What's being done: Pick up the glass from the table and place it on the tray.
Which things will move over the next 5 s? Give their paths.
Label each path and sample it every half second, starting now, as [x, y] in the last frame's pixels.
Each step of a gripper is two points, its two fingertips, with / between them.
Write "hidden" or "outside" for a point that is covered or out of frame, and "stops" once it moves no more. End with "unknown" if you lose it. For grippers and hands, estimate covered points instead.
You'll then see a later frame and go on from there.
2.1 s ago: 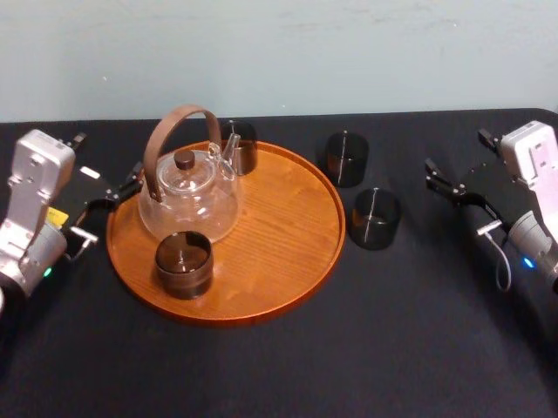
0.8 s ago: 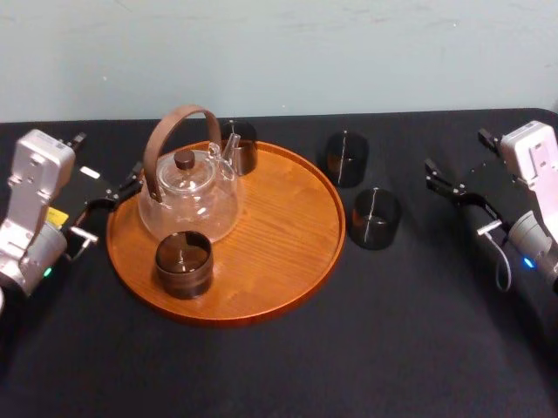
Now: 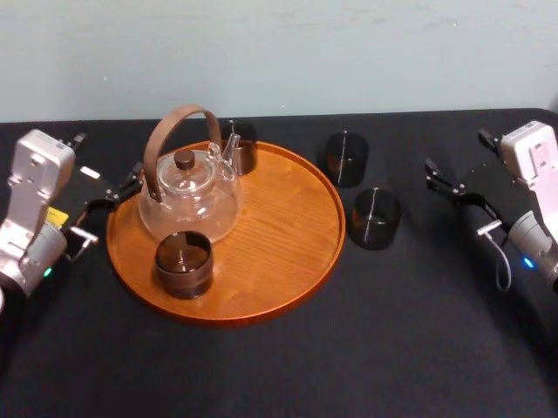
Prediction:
robot's right gripper: [431, 165]/[481, 139] [431, 165]/[481, 139] [428, 169]/[477, 143] [429, 183]/[475, 157] [429, 215]/[471, 185] [414, 247]/[449, 210] [398, 242]/[433, 208] [382, 238]/[415, 207] [377, 234]/[410, 205] [366, 231]/[399, 203] [362, 225]/[394, 199]

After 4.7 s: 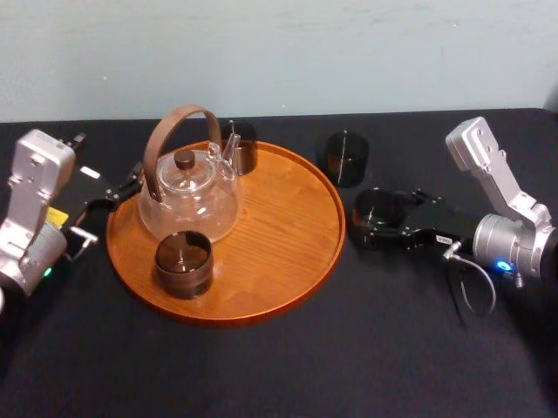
smoky glass cup: [376, 219] [377, 215] [378, 214] [378, 213] [378, 212] [381, 205] [382, 190] [367, 179] [341, 187] [316, 206] [305, 191]
robot's right gripper: [364, 230]/[397, 202] [361, 222]/[393, 196] [359, 223]/[391, 197] [360, 222]/[391, 197] [361, 221]/[390, 198] [362, 217]/[392, 193] [368, 198]/[398, 173] [349, 187]/[378, 159] [319, 198]/[345, 168] [301, 219]/[326, 187] [290, 201]/[317, 172]

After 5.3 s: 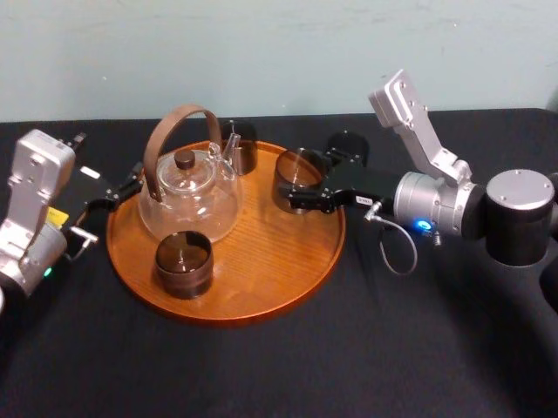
smoky glass cup: [298, 181] [292, 177] [290, 178] [289, 184] [289, 188] [289, 191] stops
robot's right gripper: [282, 191]/[311, 163] [276, 185]/[305, 159] [272, 187]/[300, 162] [272, 193]/[300, 168] [271, 198]/[299, 173] [271, 198]/[300, 173] [270, 200]/[301, 172] [270, 200]/[301, 173] [278, 201]/[309, 172] [308, 209]/[339, 181] [338, 213]/[369, 184]

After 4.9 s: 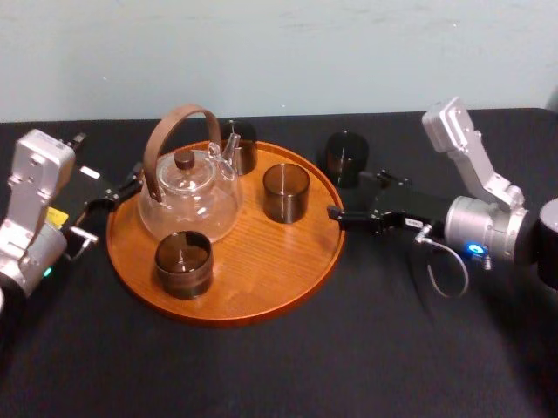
robot's right gripper: [331, 213]/[361, 184] [360, 204]/[393, 179] [375, 185]/[409, 165] [367, 179]/[401, 160] [352, 172]/[385, 153] [342, 168]/[374, 149] [338, 165]/[370, 147] [333, 161]/[365, 143] stops

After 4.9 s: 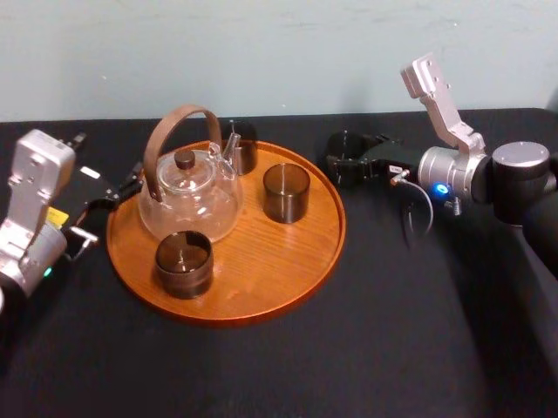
smoky glass cup: [346, 159] [347, 159] [347, 158] [354, 158] [362, 158] [362, 173] [352, 192] [336, 208] [320, 221] [294, 233] [275, 230]
robot's right gripper: [330, 163]/[362, 146] [331, 163]/[361, 147] [331, 163]/[361, 147] [335, 155]/[364, 139] [346, 156]/[375, 137] [349, 180]/[377, 157] [337, 201]/[363, 175] [328, 223]/[352, 193] [309, 234]/[332, 202] [281, 246]/[303, 213] [262, 246]/[284, 212]

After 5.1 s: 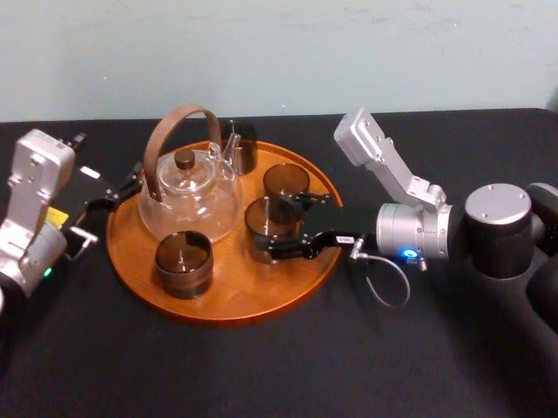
robot's right gripper: [259, 244]/[280, 211] [252, 245]/[273, 213] [251, 248]/[273, 217] [254, 248]/[276, 216] [254, 250]/[277, 215] [254, 251]/[277, 216] [262, 250]/[285, 214] [289, 251]/[312, 216] [324, 234]/[348, 201] [353, 194]/[382, 167] [375, 146]/[414, 131]

